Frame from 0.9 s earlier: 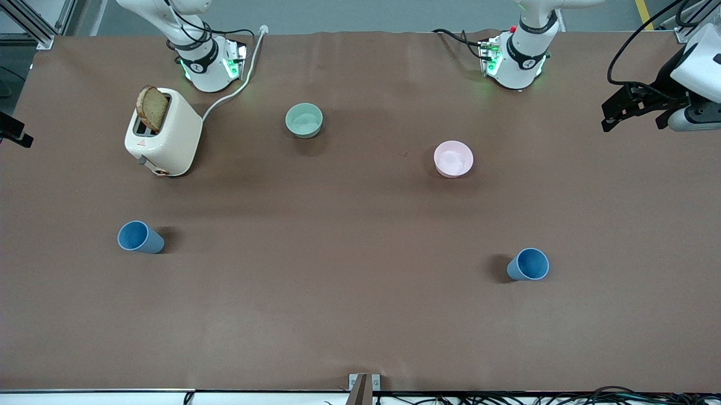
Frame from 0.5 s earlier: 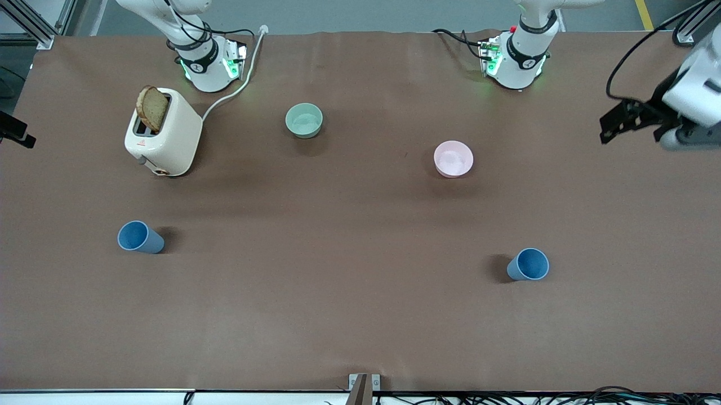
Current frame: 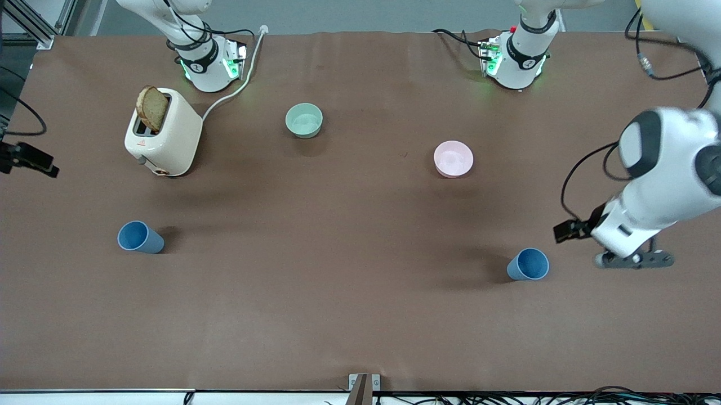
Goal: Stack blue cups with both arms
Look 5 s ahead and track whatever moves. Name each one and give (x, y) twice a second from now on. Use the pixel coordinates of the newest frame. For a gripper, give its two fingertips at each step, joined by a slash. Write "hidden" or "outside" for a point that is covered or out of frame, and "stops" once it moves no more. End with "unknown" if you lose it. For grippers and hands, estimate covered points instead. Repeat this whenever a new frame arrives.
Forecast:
blue cup: (140, 237) (140, 237) (140, 237) (140, 237) (139, 238) (137, 231) (176, 220) (273, 195) (350, 178) (359, 188) (364, 190)
blue cup: (528, 264) (528, 264) (528, 264) (466, 245) (395, 217) (361, 208) stops
robot's left gripper: (559, 239)/(598, 238) (532, 266)/(562, 264) (534, 265)/(543, 265) (475, 246)/(476, 246) (388, 207)/(390, 207) (370, 206)/(371, 205) (364, 220)/(381, 214) (454, 226)/(494, 215) (552, 181)/(602, 175) (596, 146)/(644, 144) (591, 141)/(640, 139)
robot's right gripper: (11, 169)/(54, 173) (57, 214)/(93, 217) (90, 231)/(123, 234) (108, 236)/(137, 239) (121, 239)/(133, 240) (110, 228)/(111, 228) (153, 220)/(154, 220) (261, 192)/(263, 192) (334, 176)/(336, 176) (340, 185)/(342, 186) (348, 187)/(350, 187)

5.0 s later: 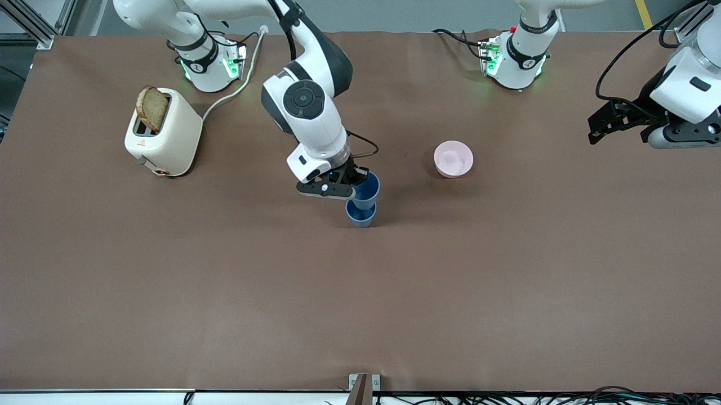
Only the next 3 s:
blue cup: (364, 190) (361, 204) stops
robot's right gripper: (348, 187)/(350, 187) (348, 199)/(351, 199) (338, 204)/(349, 205) (231, 198)/(267, 209) (87, 160)/(128, 173) outside/(34, 129) outside

